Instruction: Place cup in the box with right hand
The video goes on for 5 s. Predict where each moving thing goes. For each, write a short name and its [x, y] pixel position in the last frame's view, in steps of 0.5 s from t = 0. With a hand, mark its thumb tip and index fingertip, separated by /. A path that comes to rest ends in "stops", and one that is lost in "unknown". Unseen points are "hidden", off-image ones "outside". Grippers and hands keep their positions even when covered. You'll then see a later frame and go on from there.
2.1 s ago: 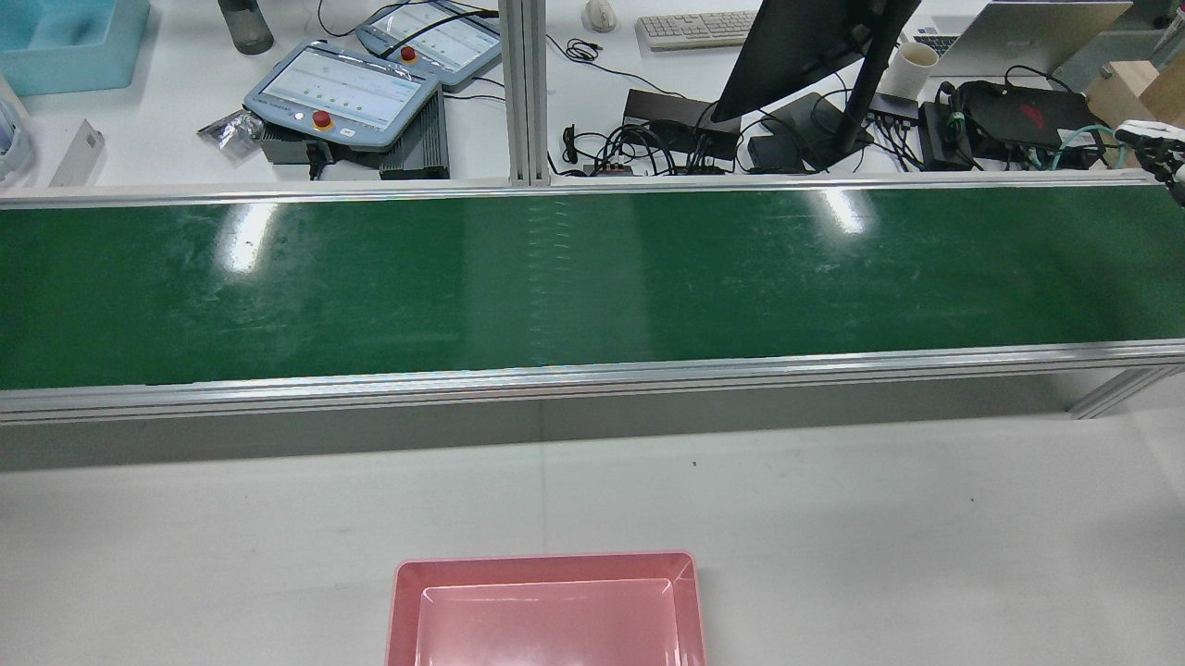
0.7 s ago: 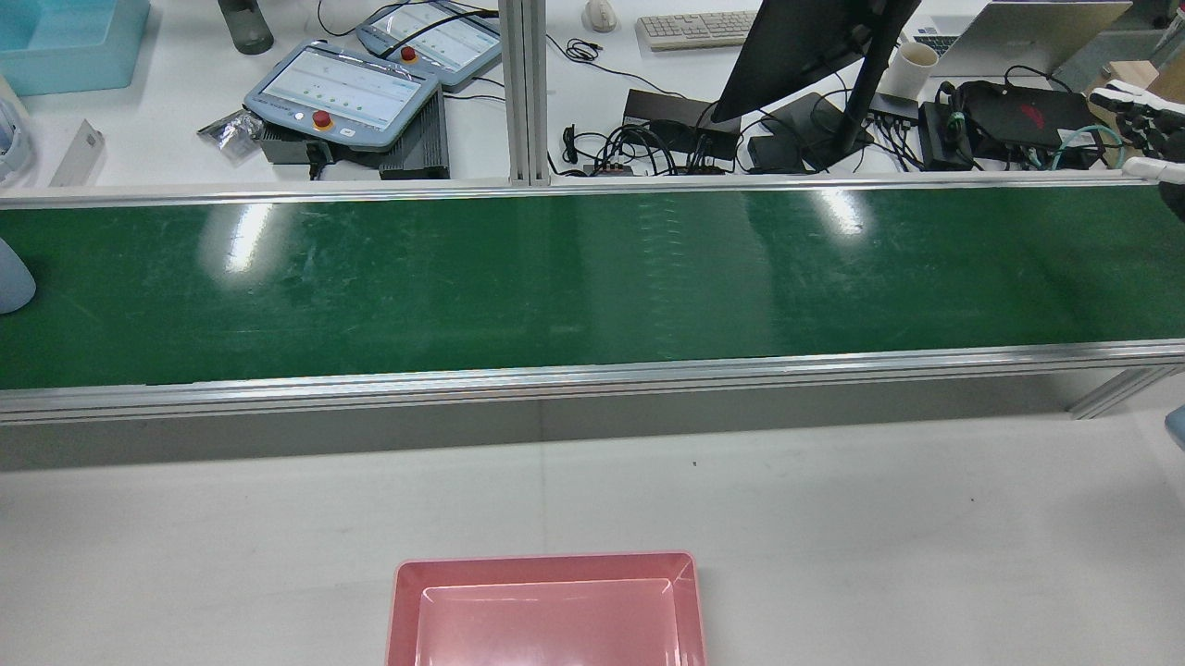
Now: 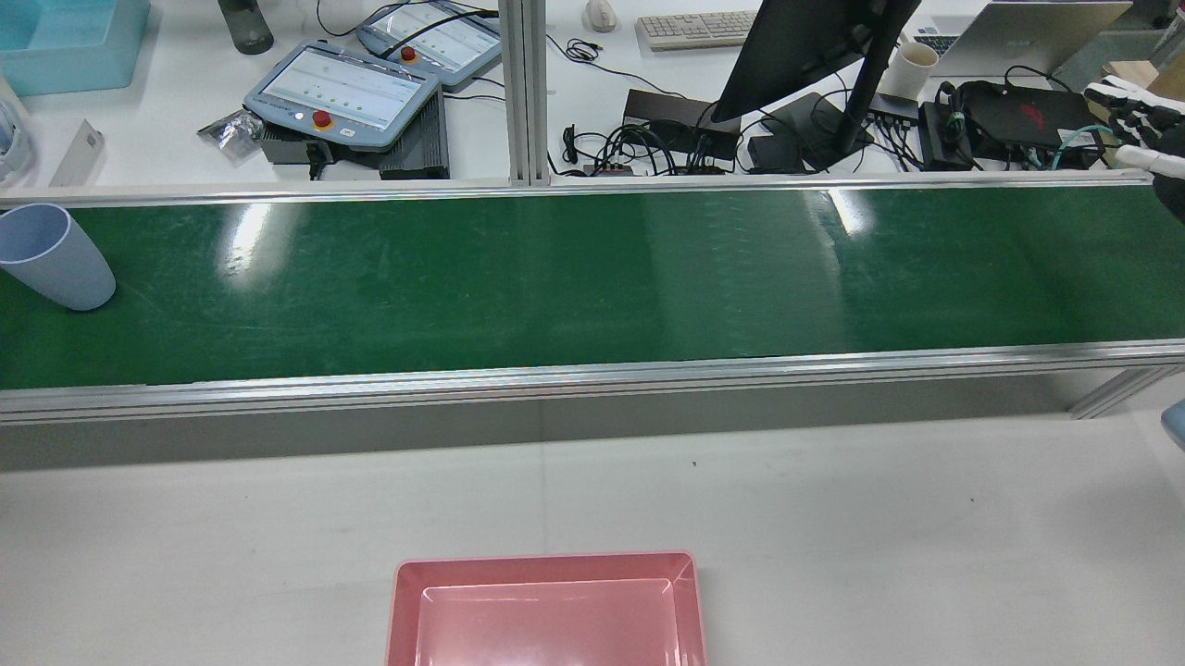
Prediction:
light blue plastic cup: [54, 255] [130, 253] [161, 252] [235, 250] [297, 248] [325, 247] [393, 244] [468, 242] [518, 240] [581, 239] [635, 238]
right robot hand: [1117, 154]/[1085, 85] [1121, 153]/[1077, 72] [1112, 149]/[1075, 74] [1079, 178]/[1039, 104] [1062, 179]/[1028, 110] [1067, 180]/[1027, 113] [1073, 183]/[1028, 111] [1070, 188]/[1025, 111] [1069, 204]/[1025, 122] [1062, 207]/[1027, 127] [1050, 207]/[1016, 126]

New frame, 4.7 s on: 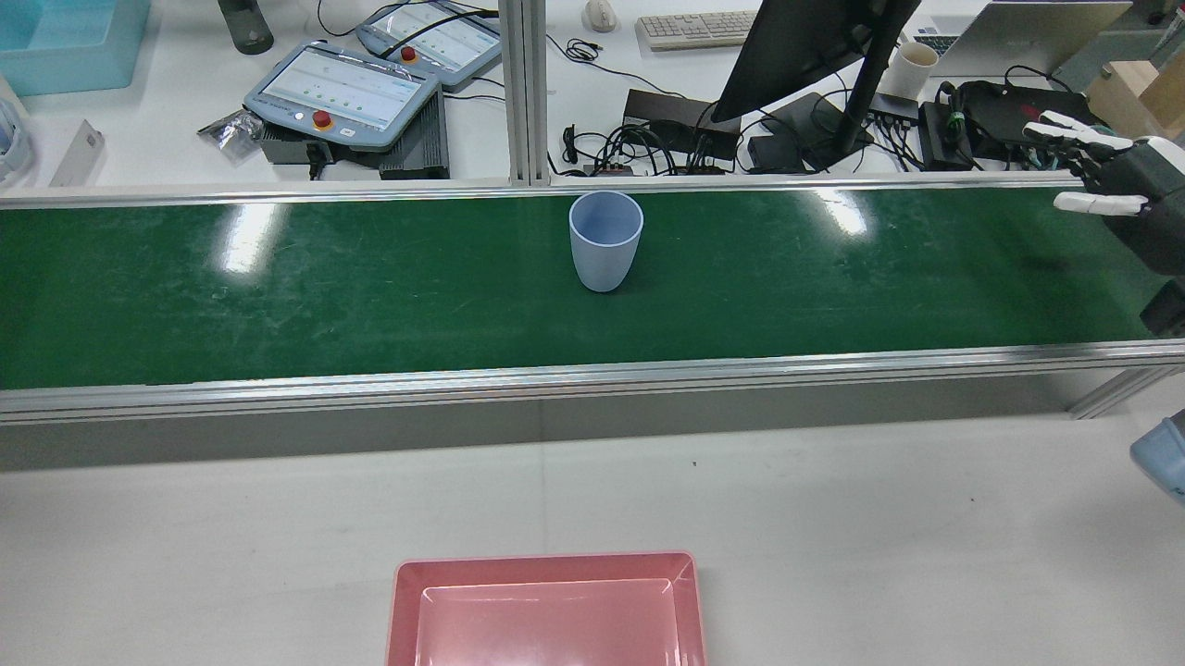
light blue plastic cup: [605, 239] [652, 237] [699, 235] [744, 234] [787, 234] [830, 233] [892, 232] [926, 231] [950, 228] [979, 176] [804, 292]
right robot hand: [1055, 202]/[1026, 126] [1046, 211]/[1010, 126] [1038, 219]/[993, 126] [1023, 229]/[975, 134] [1006, 238]/[955, 145] [989, 248]/[936, 157] [944, 246]/[903, 166] [934, 259]/[886, 173] [918, 239]/[891, 189] [943, 188]/[917, 140] [776, 341]/[720, 283]

